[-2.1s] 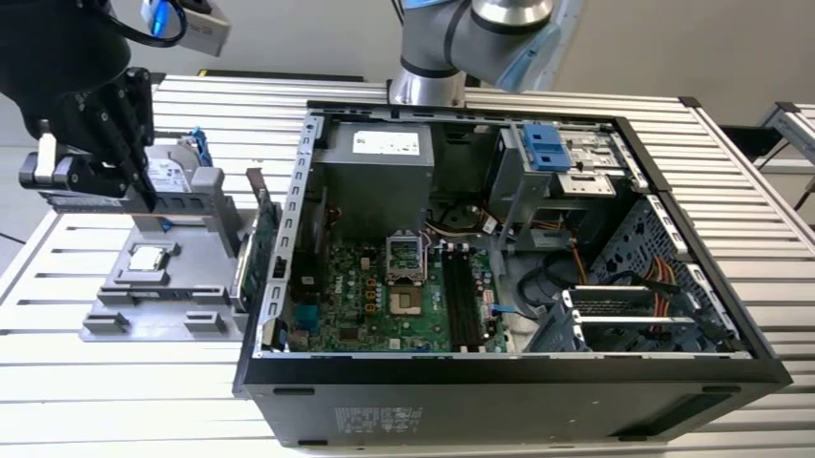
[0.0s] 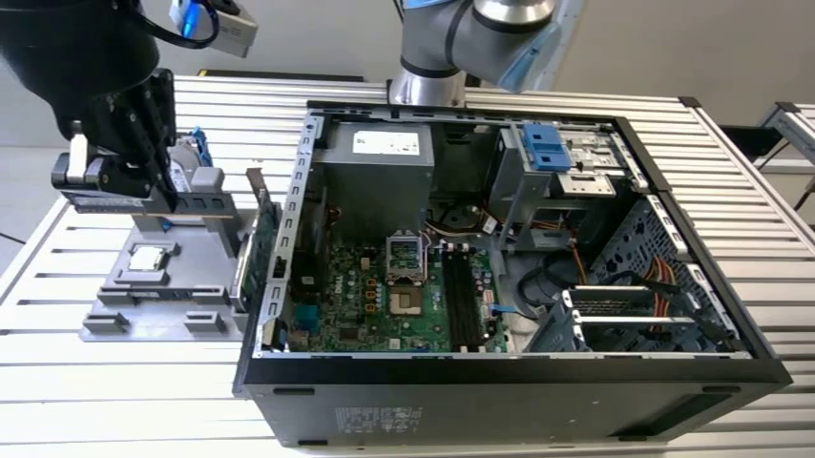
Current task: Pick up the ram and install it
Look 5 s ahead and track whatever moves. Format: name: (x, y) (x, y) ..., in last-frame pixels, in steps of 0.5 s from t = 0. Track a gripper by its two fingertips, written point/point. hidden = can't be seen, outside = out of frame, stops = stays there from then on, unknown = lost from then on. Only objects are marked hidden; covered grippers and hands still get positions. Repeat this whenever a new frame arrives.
RAM stick: (149, 202) (155, 202) (162, 202) (168, 202) (174, 202) (180, 202) (185, 202) (191, 202) (195, 203) (200, 203) (204, 203)
gripper: (165, 206)/(165, 206) (170, 206)/(170, 206) (176, 206)/(176, 206) (182, 206)/(182, 206) (187, 206)/(187, 206) (193, 206)/(193, 206) (198, 206)/(198, 206) (203, 207)/(203, 207) (208, 207)/(208, 207) (213, 207)/(213, 207) (218, 207)/(218, 207)

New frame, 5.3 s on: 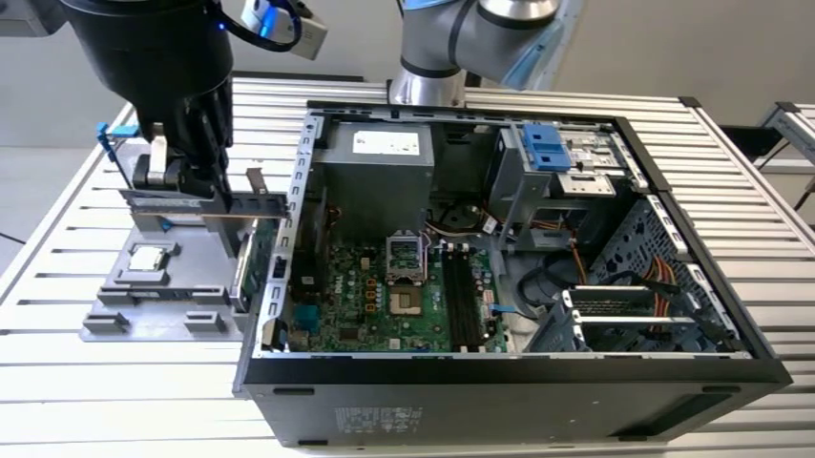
RAM stick: (206, 204) (211, 204) (216, 204) (220, 204) (225, 204) (230, 204) (235, 204) (241, 204) (248, 204) (255, 204) (262, 204)
gripper: (221, 207)/(221, 207) (225, 207)/(225, 207) (229, 207)/(229, 207) (234, 207)/(234, 207) (240, 207)/(240, 207) (246, 207)/(246, 207) (251, 207)/(251, 207) (257, 207)/(257, 207) (263, 207)/(263, 207) (271, 207)/(271, 207) (277, 207)/(277, 207)

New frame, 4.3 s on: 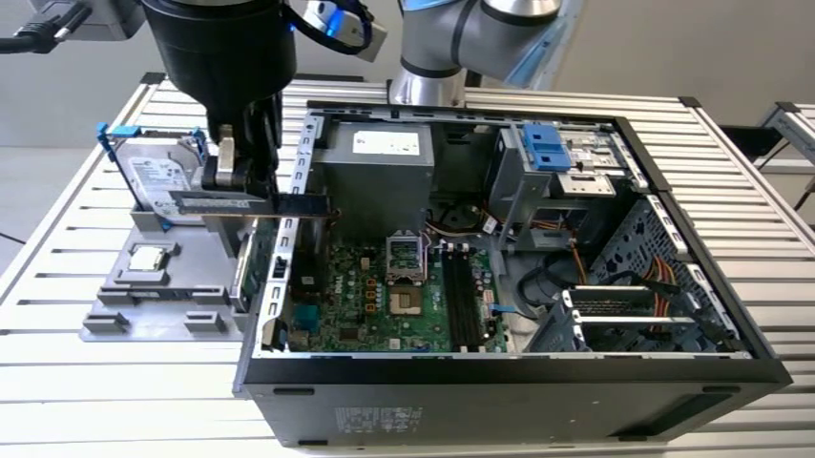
RAM stick: (252, 204) (259, 204) (266, 204) (274, 205) (280, 205) (286, 205) (291, 205) (295, 205) (299, 205) stops
gripper: (268, 207)/(268, 207) (275, 207)/(275, 207) (281, 207)/(281, 207) (288, 207)/(288, 207) (294, 208)/(294, 208) (300, 208)/(300, 208) (305, 208)/(305, 208) (309, 208)/(309, 208) (312, 208)/(312, 208) stops

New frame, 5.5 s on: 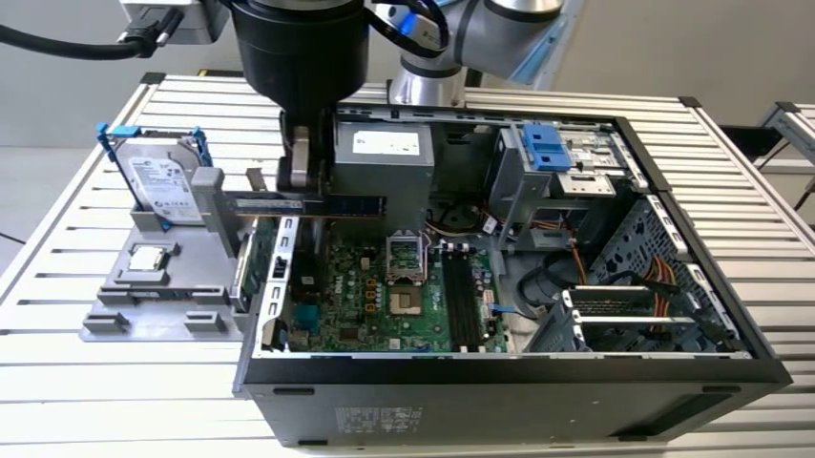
RAM stick: (308, 205) (314, 205) (319, 205) (325, 205) (330, 205) (336, 205) (341, 205) (347, 205) (354, 205) (363, 205) (373, 205)
gripper: (320, 208)/(320, 208) (324, 208)/(324, 208) (331, 208)/(331, 208) (337, 208)/(337, 208) (342, 208)/(342, 208) (347, 208)/(347, 208) (353, 208)/(353, 208) (360, 208)/(360, 208) (367, 208)/(367, 208) (376, 208)/(376, 208) (387, 209)/(387, 209)

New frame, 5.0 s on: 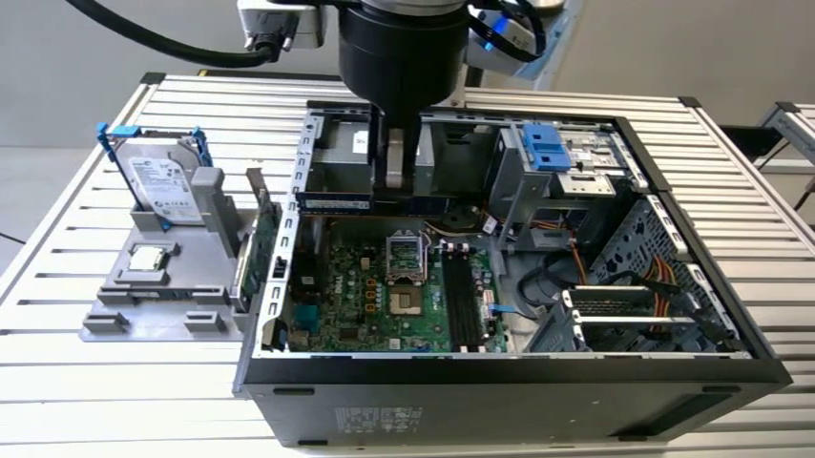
RAM stick: (373, 205) (380, 205) (387, 205) (393, 205) (400, 205) (405, 206) (411, 206) (417, 206) (422, 206) (428, 206) (435, 206)
gripper: (387, 209)/(387, 209) (395, 209)/(395, 209) (399, 209)/(399, 209) (405, 209)/(405, 209) (412, 209)/(412, 209) (417, 209)/(417, 209) (422, 209)/(422, 209) (427, 209)/(427, 209) (433, 209)/(433, 209) (440, 209)/(440, 209) (447, 209)/(447, 209)

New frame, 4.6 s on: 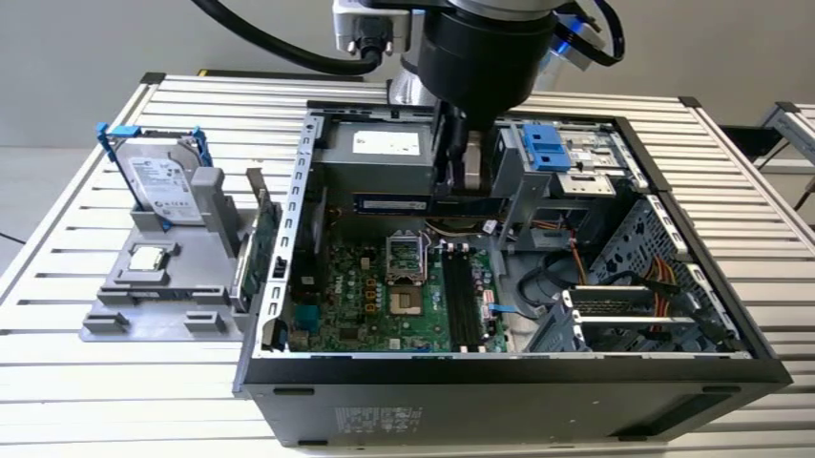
RAM stick: (429, 206) (436, 206) (444, 206) (451, 206) (458, 206) (464, 206) (469, 206) (473, 206) (477, 206) (483, 206) (488, 206)
gripper: (441, 209)/(441, 209) (449, 209)/(449, 209) (456, 209)/(456, 209) (462, 209)/(462, 209) (468, 209)/(468, 209) (473, 210)/(473, 210) (478, 210)/(478, 210) (483, 210)/(483, 210) (487, 210)/(487, 210) (492, 210)/(492, 210) (497, 210)/(497, 210)

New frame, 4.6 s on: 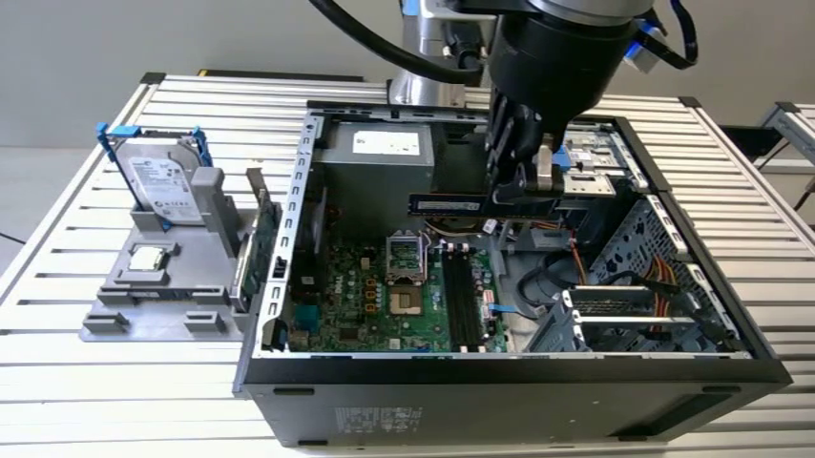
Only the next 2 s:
RAM stick: (484, 206) (489, 206) (493, 206) (498, 206) (502, 206)
gripper: (493, 210)/(493, 210) (497, 210)/(497, 210) (501, 210)/(501, 210) (505, 210)/(505, 210) (510, 210)/(510, 210)

